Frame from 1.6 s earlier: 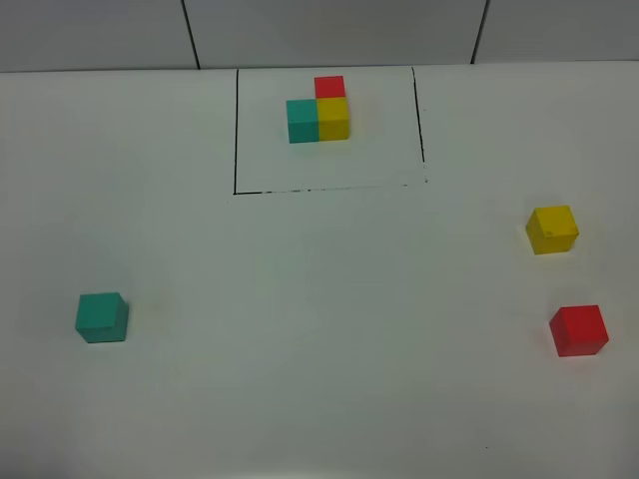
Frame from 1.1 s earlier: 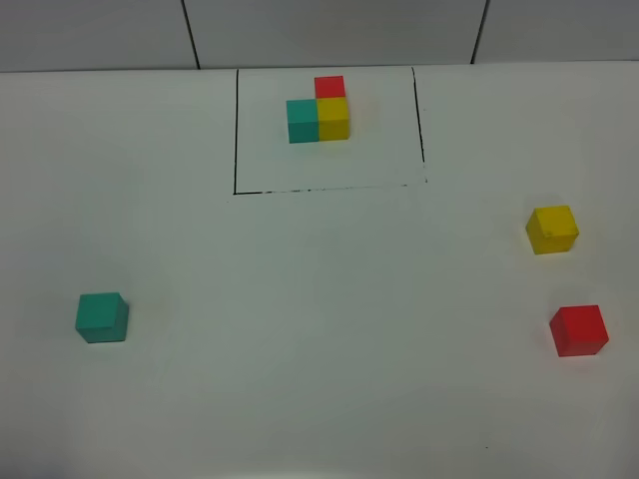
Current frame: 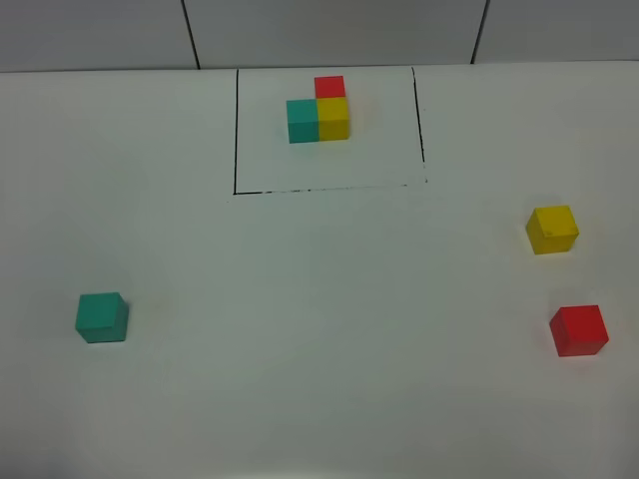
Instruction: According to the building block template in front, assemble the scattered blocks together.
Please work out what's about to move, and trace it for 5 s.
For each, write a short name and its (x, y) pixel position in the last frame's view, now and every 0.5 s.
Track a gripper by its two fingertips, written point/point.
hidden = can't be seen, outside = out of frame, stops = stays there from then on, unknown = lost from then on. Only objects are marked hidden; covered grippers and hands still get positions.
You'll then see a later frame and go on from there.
teal cube: (102, 317) (102, 317) (102, 317) (102, 317) (102, 317) (102, 317) (102, 317) (102, 317) (102, 317) (101, 317) (111, 297)
left gripper: outside outside outside outside outside (104, 298)/(26, 301) (117, 307)/(40, 312) (130, 316)/(54, 323) (134, 324)/(66, 331) (123, 332)/(75, 336) (133, 314)/(86, 311)

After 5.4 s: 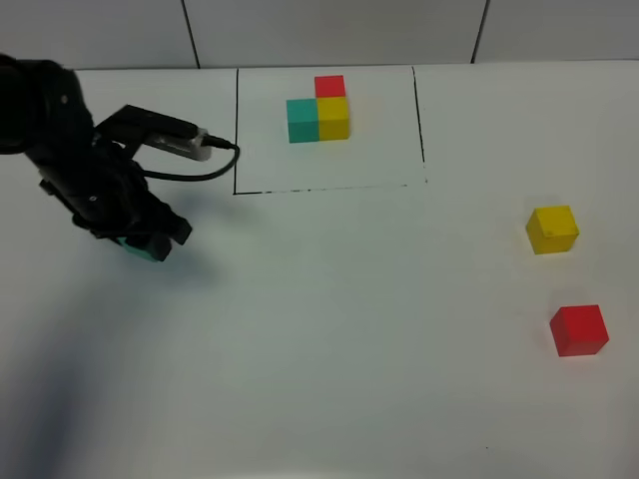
teal cube: (143, 239) hidden hidden (340, 249) (332, 276) stops
left gripper: (162, 256)/(122, 239) (270, 250)/(251, 233) (327, 273)/(321, 249) (337, 276)/(333, 249) (329, 303)/(329, 274) (329, 304)/(329, 273) (329, 304)/(329, 272) (329, 304)/(329, 271) (320, 282)/(311, 255) (304, 250)/(285, 229) (234, 163)/(205, 148)

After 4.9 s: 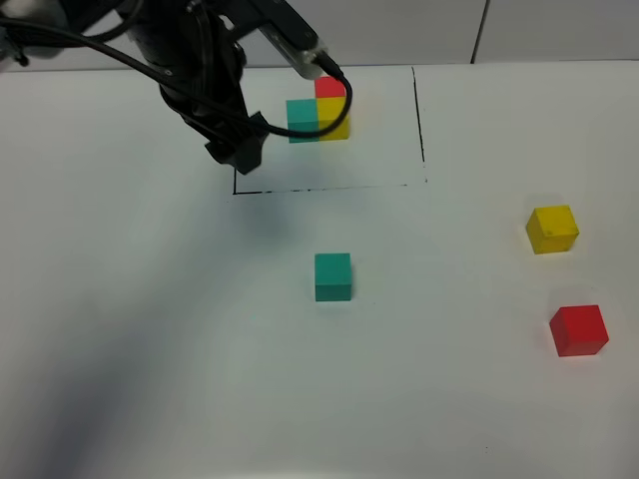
left gripper: (248, 171)/(219, 155) (163, 126)/(129, 116) (80, 137)/(16, 130) outside outside outside outside outside outside outside outside

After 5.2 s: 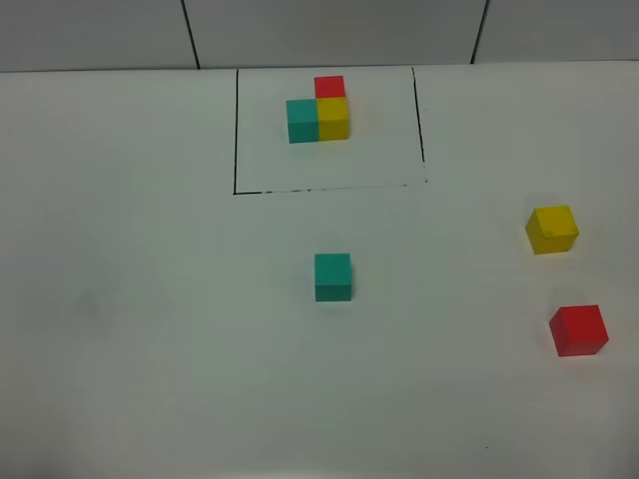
yellow cube: (552, 230) (552, 230) (552, 230) (552, 230) (552, 230) (552, 230) (552, 230) (553, 230) (558, 230) (504, 252) (445, 268)
right gripper: outside outside (593, 256)/(637, 245) (570, 234)/(637, 221) (551, 222)/(627, 209) (536, 231)/(613, 219) (527, 240)/(601, 229) (523, 244)/(593, 235) (534, 245)/(589, 236) (495, 271)/(520, 253) (446, 290)/(453, 264)

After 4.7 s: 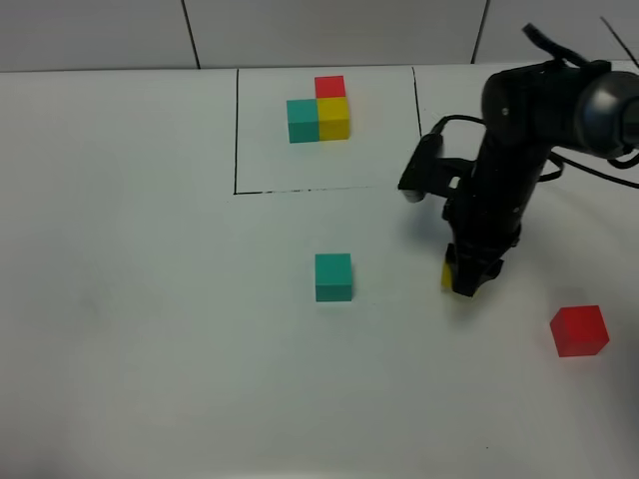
yellow cube: (461, 268) (432, 268) (404, 268) (386, 270) (379, 276) (376, 277) (373, 276) stops
right gripper: (461, 289)/(471, 264) (433, 291)/(439, 264) (408, 291)/(409, 263) (390, 293)/(392, 265) (382, 301)/(386, 271) (379, 303)/(382, 272) (376, 302)/(379, 271) (375, 303)/(378, 272) (373, 304)/(376, 272) (371, 307)/(375, 269) (385, 305)/(392, 263)

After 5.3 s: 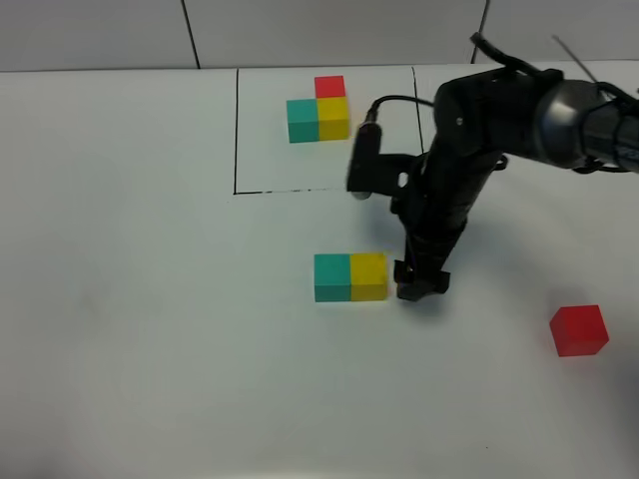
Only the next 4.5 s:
red cube: (579, 330) (579, 330) (579, 330) (579, 330) (579, 330) (574, 321) (535, 273) (444, 215) (409, 225) (377, 234)
right gripper: (407, 297)/(416, 260) (507, 293)/(548, 275) (545, 322)/(616, 309) (543, 331)/(615, 318) (542, 340)/(613, 326) (546, 332)/(599, 322) (509, 279)/(563, 271) (420, 220)/(470, 211) (386, 230)/(433, 222) (354, 240)/(399, 233)

